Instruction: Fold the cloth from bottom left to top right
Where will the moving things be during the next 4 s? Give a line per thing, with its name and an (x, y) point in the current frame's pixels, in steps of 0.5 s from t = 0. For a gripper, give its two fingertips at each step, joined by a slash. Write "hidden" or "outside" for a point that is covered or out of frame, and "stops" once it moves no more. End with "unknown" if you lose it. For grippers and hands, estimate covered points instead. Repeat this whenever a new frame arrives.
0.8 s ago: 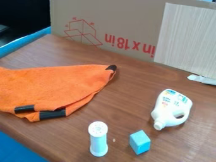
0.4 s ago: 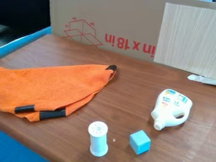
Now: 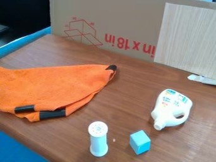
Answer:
orange cloth: (47, 89) (47, 89) (47, 89) (46, 88) (42, 86) (39, 84) (45, 84) (56, 84) (67, 82)
black robot gripper: outside outside outside outside outside outside outside (62, 56)/(67, 55) (87, 56)/(92, 55)

